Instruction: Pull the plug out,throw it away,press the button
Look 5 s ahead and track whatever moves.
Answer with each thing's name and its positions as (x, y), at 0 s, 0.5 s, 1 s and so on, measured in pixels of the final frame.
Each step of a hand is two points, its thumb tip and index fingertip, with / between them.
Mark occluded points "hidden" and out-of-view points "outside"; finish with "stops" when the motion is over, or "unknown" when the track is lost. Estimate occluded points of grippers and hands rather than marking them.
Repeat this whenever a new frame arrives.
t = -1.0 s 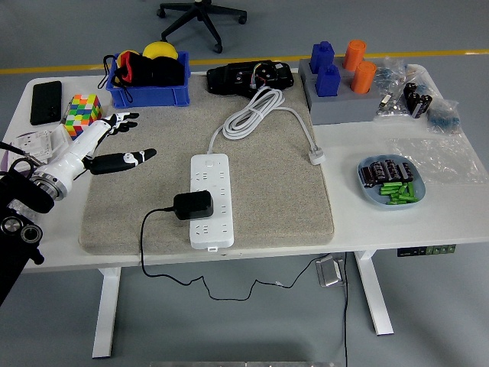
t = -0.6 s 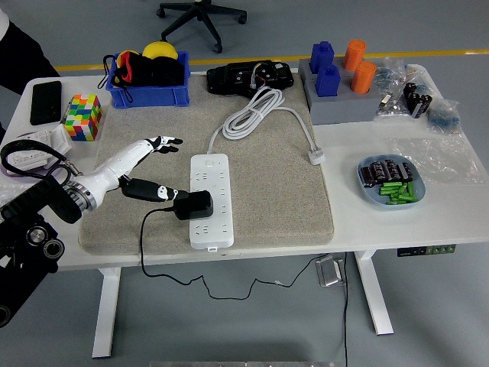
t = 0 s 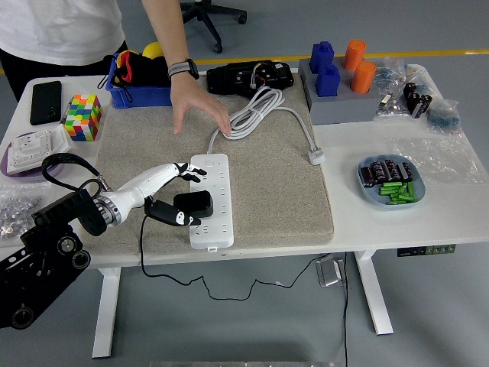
black power adapter: (193, 205) (193, 205) (194, 205) (193, 198) (165, 179) (151, 185) (151, 185) (145, 193) stops
black and white robot hand: (199, 222)/(206, 173) (195, 222)/(205, 185) (195, 220)/(202, 190) (194, 210)/(197, 183) (169, 191)/(167, 165) (155, 195)/(153, 172) (155, 195)/(154, 166) (155, 184)/(157, 152) (184, 161)/(188, 137) (204, 159)/(214, 150) (202, 158)/(214, 159)
human hand with wristwatch: (177, 131)/(228, 134) (187, 164)/(231, 169) (187, 165)/(231, 170) (186, 164)/(231, 171) (186, 163)/(232, 169) (196, 153)/(233, 160) (205, 152)/(233, 160) stops

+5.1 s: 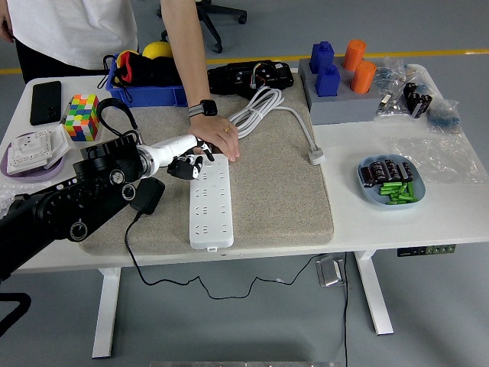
black and white robot hand: (201, 158)/(212, 160) (198, 161)/(209, 164) (198, 164)/(210, 165) (199, 146)/(212, 145) (163, 118)/(176, 111) (126, 134)/(122, 104) (97, 135)/(85, 99) (89, 136)/(75, 100) (86, 135)/(71, 100) (84, 132)/(69, 96) (83, 130)/(69, 96)
human hand with wristwatch: (205, 152)/(233, 160) (205, 152)/(233, 160) (206, 152)/(233, 161) (205, 152)/(233, 161) (160, 63)/(182, 68) (83, 30)/(92, 28) outside outside outside outside outside

